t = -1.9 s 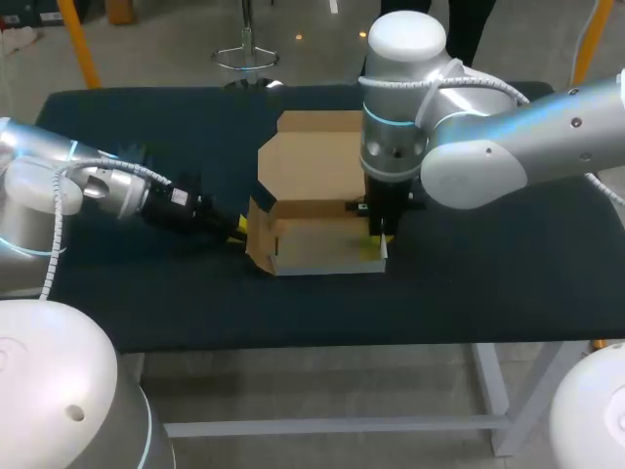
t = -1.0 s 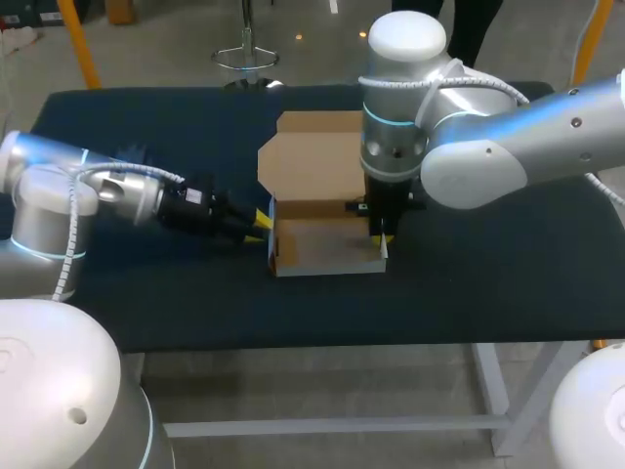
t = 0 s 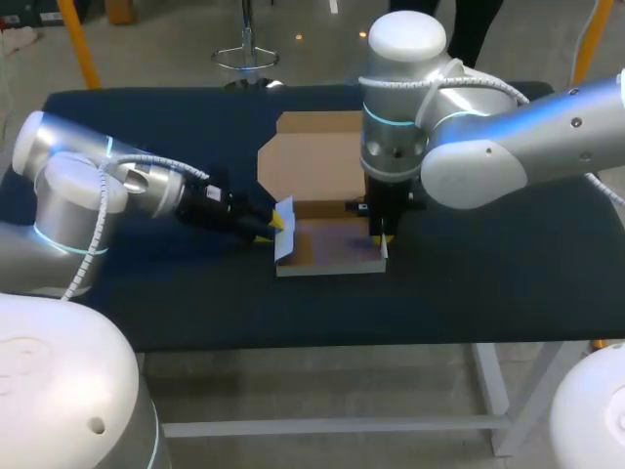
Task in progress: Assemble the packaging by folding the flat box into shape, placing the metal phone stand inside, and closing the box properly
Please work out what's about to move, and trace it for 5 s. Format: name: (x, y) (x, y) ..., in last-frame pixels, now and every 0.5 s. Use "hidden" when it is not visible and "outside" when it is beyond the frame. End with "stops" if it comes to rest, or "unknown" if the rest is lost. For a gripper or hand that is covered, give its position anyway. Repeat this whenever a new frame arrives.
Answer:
robot's right gripper: (385, 238) (385, 238) (385, 238) (385, 238) (385, 238) (385, 238) (384, 238) (383, 236) (383, 230) (402, 222) (423, 226)

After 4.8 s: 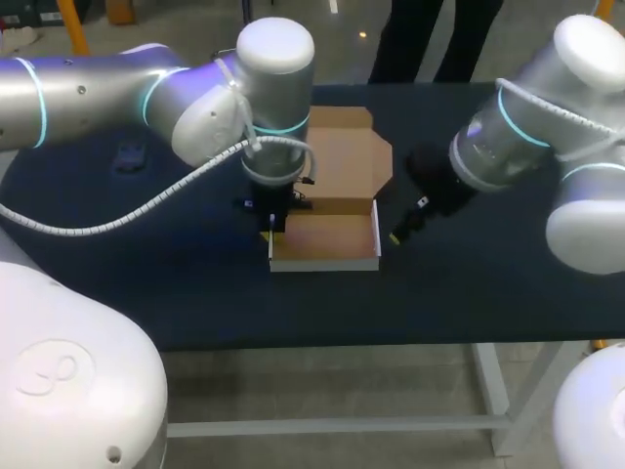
cardboard mailer box: (323, 189) (320, 188) (317, 188) (313, 188) stops
robot's left gripper: (271, 232) (268, 231) (262, 231) (259, 230) (256, 230) (258, 228) (259, 227) (262, 227) (260, 219) (239, 230) (213, 240)
robot's right gripper: (415, 224) (428, 227) (444, 238) (451, 242) stops

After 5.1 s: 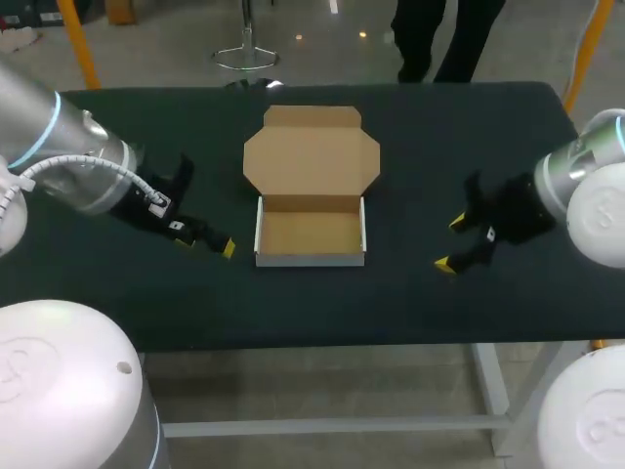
robot's left gripper: (208, 242) (177, 243) (163, 246) (156, 240) (158, 238) (155, 230) (153, 226) (146, 232) (135, 230) (130, 226) (131, 225)
robot's right gripper: (452, 243) (470, 241) (496, 242) (518, 238) (522, 235) (526, 236) stops

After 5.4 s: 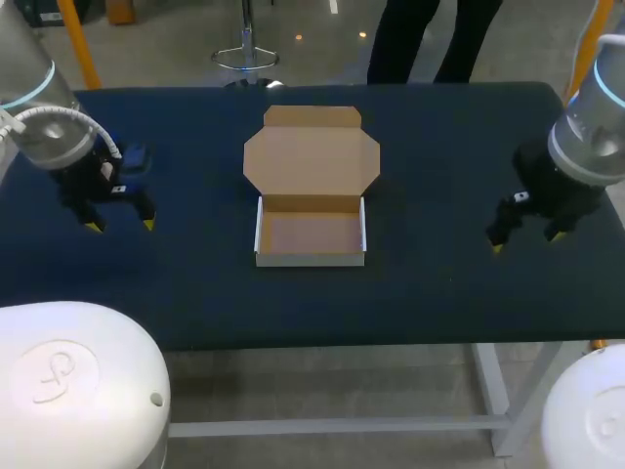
robot's left gripper: (123, 223) (123, 213) (117, 205) (118, 202) (118, 194) (117, 190) (117, 184) (120, 179) (123, 173) (127, 168) (127, 164)

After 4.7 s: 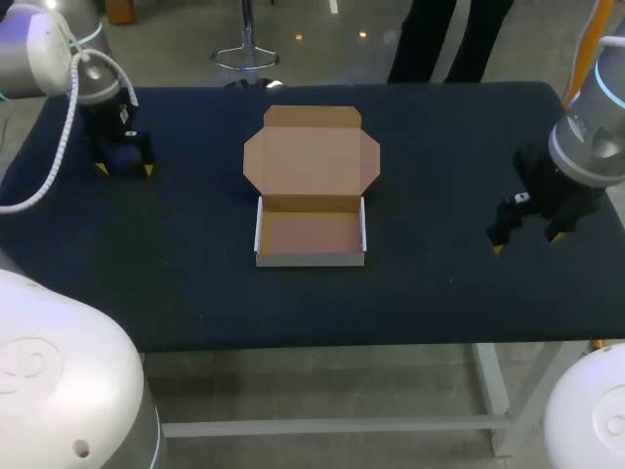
dark metal phone stand: (130, 157) (130, 157) (130, 157) (129, 156) (125, 156) (123, 160) (125, 166) (125, 176) (128, 181) (153, 186) (186, 195)
robot's left gripper: (127, 166) (128, 163) (130, 158) (130, 157) (123, 154) (123, 155) (128, 164) (127, 175) (128, 179) (147, 179) (182, 188)
robot's right gripper: (527, 239) (527, 239) (527, 239) (527, 239) (527, 239) (512, 228) (507, 239) (493, 245) (475, 244) stops

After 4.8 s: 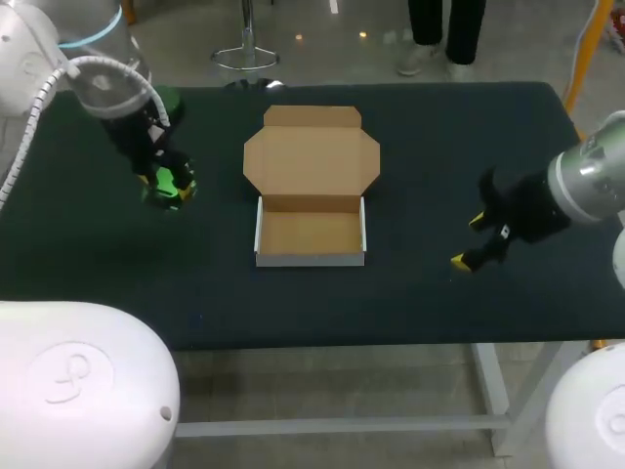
dark metal phone stand: (168, 189) (214, 205) (261, 222) (292, 223) (305, 216) (309, 226) (309, 234) stops
robot's left gripper: (165, 183) (212, 197) (258, 214) (291, 216) (304, 210) (308, 219) (309, 220) (306, 213) (305, 212) (302, 210) (307, 220)

